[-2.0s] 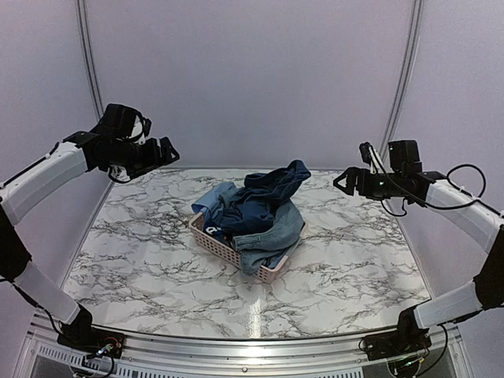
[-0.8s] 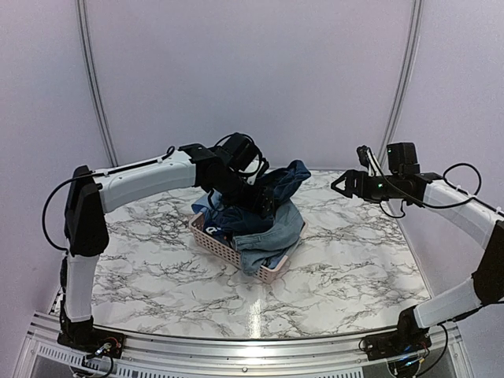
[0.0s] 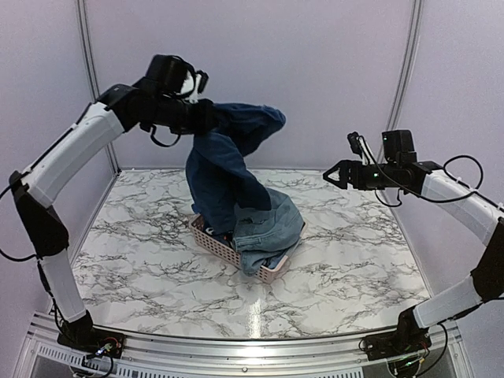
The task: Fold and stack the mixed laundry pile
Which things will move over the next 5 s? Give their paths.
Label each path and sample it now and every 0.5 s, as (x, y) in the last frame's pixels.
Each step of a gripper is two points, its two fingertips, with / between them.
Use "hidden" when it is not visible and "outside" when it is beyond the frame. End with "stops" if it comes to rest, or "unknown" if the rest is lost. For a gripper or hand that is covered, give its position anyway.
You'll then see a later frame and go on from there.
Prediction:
dark blue T-shirt: (227, 161) (122, 106) (112, 130) (121, 134) (130, 141) (173, 168) (239, 233) (269, 262) (269, 262) (269, 262) (259, 226)
pink laundry basket with clothes: (247, 239) (247, 239) (248, 238) (272, 225) (328, 197) (352, 184) stops
robot's left gripper: (216, 124)/(217, 124) (109, 51)/(109, 50) (96, 78)/(97, 77) (100, 82)/(101, 81) (107, 86)/(108, 85) (188, 127)/(189, 127) (191, 198)/(218, 209) (194, 226)/(217, 230) (209, 222)/(229, 225) (223, 228)/(223, 228) (166, 179)/(166, 179)
robot's right gripper: (323, 177)/(342, 178) (232, 201)/(249, 191) (181, 263)/(197, 250) (215, 224)/(238, 219) (313, 214)/(337, 214) (318, 179)/(339, 182) (301, 195)/(321, 196) (292, 226)/(313, 222) (289, 234)/(308, 227) (298, 228)/(299, 228) (323, 183)/(323, 183)

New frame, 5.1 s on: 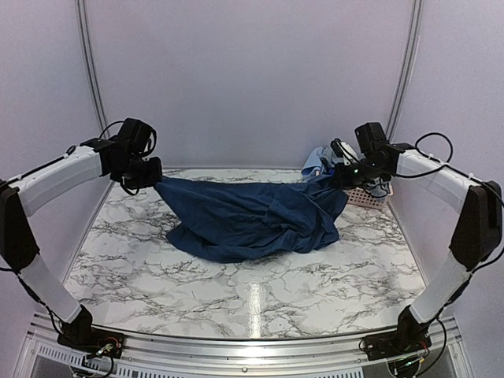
dark blue T-shirt: (256, 217) (255, 239) (260, 249) (260, 250) (261, 248) (267, 241) (276, 228) (274, 230) (274, 231) (264, 215) (237, 170)
robot's left gripper: (156, 180)/(156, 180) (139, 233)/(139, 233) (133, 230)/(149, 224) (137, 217)/(153, 212) (139, 220)/(157, 216) (149, 221)/(170, 217) (132, 246)/(151, 239) (147, 239)/(159, 234) (144, 245)/(153, 242) (151, 237)/(151, 237) (119, 106)/(119, 106)
robot's right gripper: (329, 184)/(329, 184) (338, 257)/(338, 257) (319, 218)/(339, 220) (295, 215)/(313, 213) (298, 218)/(304, 216) (299, 167)/(299, 167) (313, 149)/(313, 149) (313, 161)/(313, 161) (315, 160)/(315, 160) (315, 158)/(315, 158) (335, 79)/(335, 79)

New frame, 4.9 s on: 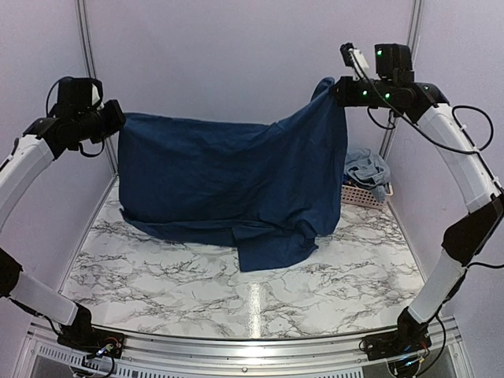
dark blue T-shirt: (241, 178) (220, 135) (203, 130) (231, 218) (222, 272) (221, 274) (221, 274) (223, 254) (224, 249) stops
robot's left gripper: (124, 119)/(124, 119) (80, 62)/(80, 62) (6, 21)/(6, 21) (89, 111)/(89, 111) (102, 169)/(127, 158) (111, 215)/(135, 203) (124, 233)/(140, 227) (139, 206)/(152, 201) (128, 195)/(151, 184) (112, 235)/(133, 221) (116, 252)/(132, 239)
robot's right gripper: (331, 91)/(331, 91) (341, 40)/(341, 40) outside (317, 57)/(317, 57) (274, 143)/(298, 136) (265, 192)/(285, 186) (268, 221)/(286, 216) (275, 201)/(292, 198) (278, 186)/(296, 184) (292, 213)/(308, 213) (300, 240)/(313, 241)

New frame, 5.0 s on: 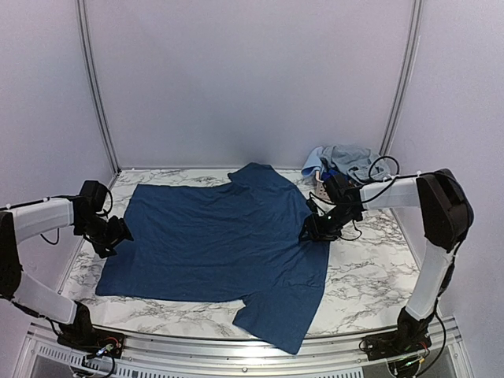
dark blue T-shirt: (226, 247) (228, 247) (228, 246) (228, 246) (228, 246) (228, 246) (228, 246) (229, 246) (230, 242) (232, 230) (229, 225)
robot's left gripper: (116, 252)/(132, 239) (109, 262)/(126, 244) (107, 285)/(121, 267) (103, 297)/(115, 282) (101, 299)/(108, 291) (104, 292)/(104, 292) (98, 293)/(106, 284) (103, 295)/(104, 294) (101, 273)/(101, 273) (103, 243)/(103, 243) (110, 235)/(110, 235)
robot's right gripper: (301, 239)/(314, 240) (302, 236)/(319, 238) (312, 290)/(328, 293) (314, 295)/(322, 297) (320, 297)/(320, 297) (320, 291)/(320, 291) (321, 286)/(321, 286) (321, 286)/(321, 286) (323, 275)/(323, 275) (323, 246)/(323, 246) (315, 230)/(315, 230)

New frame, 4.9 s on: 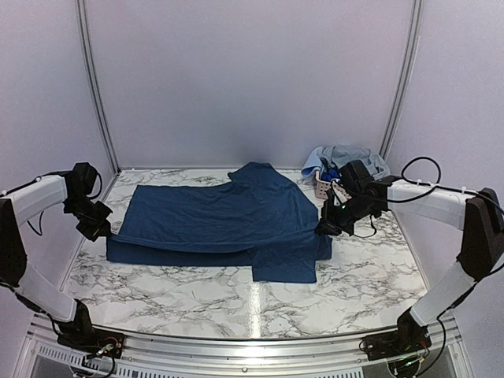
dark blue T-shirt: (229, 225) (229, 224) (229, 224) (228, 224) (228, 224) (228, 224) (228, 224) (228, 226) (227, 237) (226, 242) (226, 242)
robot's left gripper: (109, 235)/(109, 235) (113, 237)/(113, 237) (114, 238)/(114, 238) (114, 242)/(114, 242) (107, 243)/(121, 227) (123, 253)/(129, 248) (129, 233)/(142, 224) (137, 250)/(145, 244) (125, 268)/(133, 262) (160, 235)/(176, 231) (221, 288)/(232, 292)
robot's right gripper: (316, 230)/(316, 230) (310, 227)/(310, 227) (310, 228)/(310, 228) (306, 226)/(306, 226) (317, 217)/(327, 221) (311, 240)/(319, 242) (312, 240)/(319, 242) (310, 242)/(317, 244) (316, 266)/(323, 268) (316, 271)/(327, 273) (313, 298)/(323, 300)

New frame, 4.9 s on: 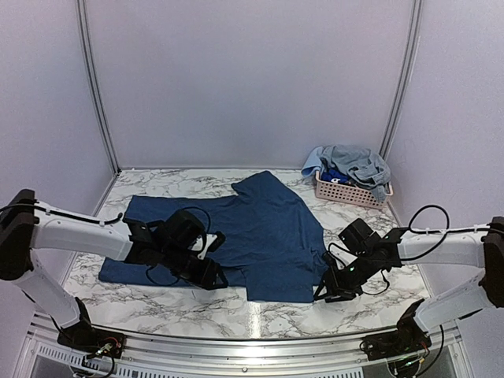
robot's left gripper: (215, 281)/(227, 284) (235, 293)/(246, 298) (248, 298)/(254, 301) (246, 295)/(246, 295) (247, 271)/(247, 271) (249, 278)/(249, 278) (251, 281)/(251, 281) (250, 278)/(250, 278) (248, 242)/(248, 242) (242, 239)/(242, 239) (237, 237)/(237, 237)
robot's right gripper: (314, 298)/(325, 300) (310, 295)/(318, 297) (309, 297)/(312, 298) (305, 282)/(305, 282) (304, 276)/(309, 277) (303, 302)/(313, 302) (301, 300)/(305, 300) (301, 279)/(301, 279) (306, 233)/(306, 233) (299, 223)/(299, 223) (289, 216)/(289, 216)

